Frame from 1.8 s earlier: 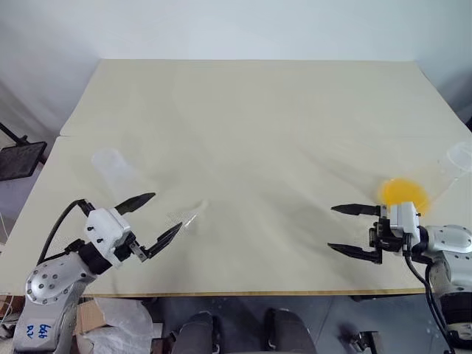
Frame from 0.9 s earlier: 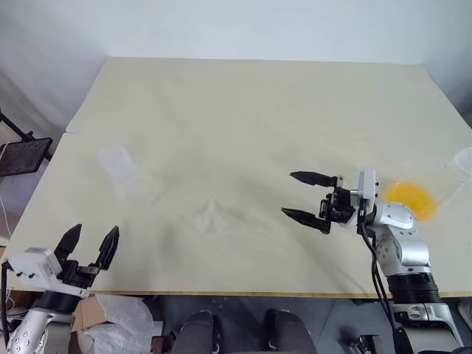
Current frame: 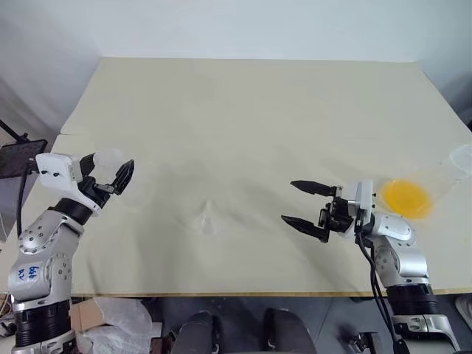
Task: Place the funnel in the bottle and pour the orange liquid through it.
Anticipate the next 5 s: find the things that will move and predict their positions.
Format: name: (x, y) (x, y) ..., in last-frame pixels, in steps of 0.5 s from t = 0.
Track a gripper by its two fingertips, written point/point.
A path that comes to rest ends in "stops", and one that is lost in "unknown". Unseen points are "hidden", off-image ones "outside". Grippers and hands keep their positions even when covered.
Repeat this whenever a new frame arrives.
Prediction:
translucent conical plastic flask: (121, 177) (127, 168) (203, 167) (279, 167) stops
small clear funnel: (206, 218) (198, 216) hidden hidden hidden hidden (198, 215) (192, 214) (187, 202) (222, 146) (262, 116)
left gripper: (97, 153)/(133, 159) (108, 148)/(141, 150) (196, 146)/(222, 158) (285, 144)/(302, 166) (239, 167)/(260, 195) (180, 199)/(204, 225) (121, 232)/(147, 254) (165, 207)/(181, 222) (181, 186)/(188, 192) (215, 138)/(218, 140) (254, 113)/(255, 116)
right gripper: (290, 182)/(281, 216) (294, 178)/(282, 212) (329, 187)/(309, 217) (364, 195)/(336, 222) (340, 196)/(320, 227) (313, 200)/(303, 236) (286, 204)/(286, 246) (292, 204)/(290, 243) (304, 204)/(296, 240) (339, 188)/(317, 215) (363, 175)/(330, 196)

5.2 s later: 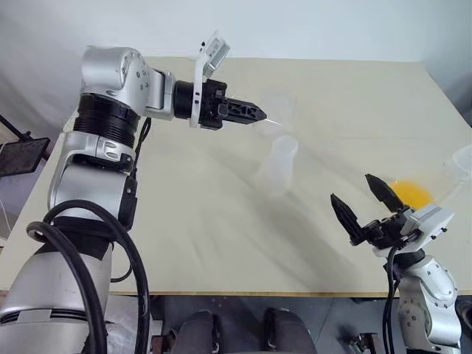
small clear funnel: (273, 117) (279, 136) (279, 135) (288, 139) (291, 140) (289, 140) (286, 139) stops
left gripper: (265, 114)/(267, 117) (271, 132)/(272, 135) (284, 119)/(289, 126) (261, 105)/(280, 114) (200, 156)/(213, 184) (201, 182)/(216, 213) (205, 176)/(222, 209) (207, 175)/(224, 208) (212, 176)/(230, 210) (215, 176)/(232, 209) (216, 177)/(234, 211)
right gripper: (366, 174)/(331, 193) (364, 176)/(328, 194) (362, 170)/(327, 190) (358, 170)/(323, 190) (421, 185)/(378, 200) (470, 204)/(427, 205) (470, 181)/(430, 175) (469, 169)/(428, 160) (471, 158)/(430, 149) (471, 155)/(430, 145) (471, 159)/(414, 151)

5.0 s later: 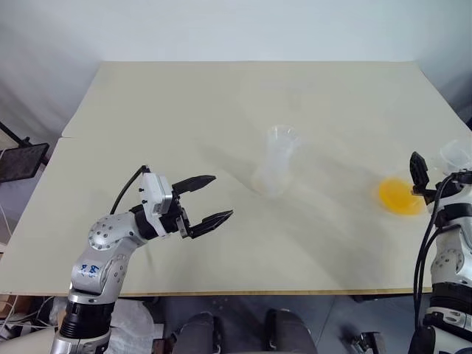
large clear plastic bottle: (424, 179) (425, 174) (426, 175) (417, 171) (356, 146) (356, 129) (356, 115) (355, 100) (356, 92) (357, 88) (358, 87)
left gripper: (216, 177)/(234, 211) (220, 177)/(237, 211) (221, 176)/(237, 209) (220, 176)/(237, 209) (215, 167)/(235, 201) (224, 162)/(244, 193) (235, 157)/(255, 187) (246, 153)/(267, 181) (249, 152)/(271, 181) (250, 148)/(273, 177) (251, 148)/(274, 176)
right gripper: (471, 159)/(414, 151) (471, 150)/(423, 140) (471, 151)/(429, 140) (462, 148)/(419, 136) (383, 112)/(336, 120) (359, 109)/(328, 107) (333, 118)/(320, 98) (306, 126)/(312, 88) (308, 124)/(307, 86) stops

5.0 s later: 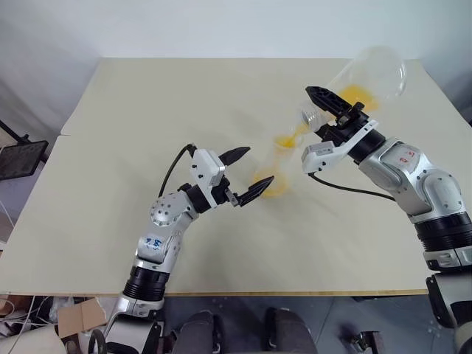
large clear plastic bottle: (358, 87) (358, 86) (358, 86) (356, 84) (353, 83) (355, 80) (354, 80) (352, 79) (349, 80) (354, 91) (374, 130)
left gripper: (251, 148)/(274, 176) (251, 148)/(275, 176) (251, 148)/(275, 176) (251, 148)/(275, 176) (251, 148)/(276, 175) (250, 148)/(275, 175) (245, 152)/(269, 180) (228, 158)/(253, 187) (219, 159)/(244, 189) (220, 159)/(245, 190) (222, 162)/(246, 193)
right gripper: (310, 125)/(305, 88) (310, 125)/(305, 88) (310, 125)/(304, 89) (308, 124)/(302, 89) (306, 125)/(300, 90) (308, 124)/(301, 87) (308, 123)/(300, 87) (307, 123)/(299, 87) (303, 122)/(299, 83) (339, 98)/(321, 77) (409, 94)/(363, 100)

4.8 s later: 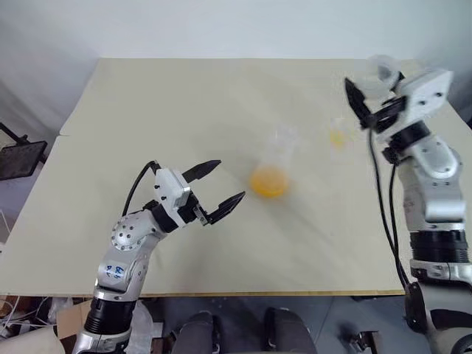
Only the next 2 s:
large clear plastic bottle: (362, 103) (391, 171) (391, 174) (390, 178) (390, 180)
left gripper: (221, 161)/(246, 192) (224, 164)/(248, 195) (220, 169)/(241, 201) (216, 175)/(234, 207) (206, 188)/(222, 220)
right gripper: (394, 68)/(345, 77) (431, 132)/(389, 133) (440, 109)/(397, 120) (448, 87)/(404, 106) (401, 105)/(369, 138)

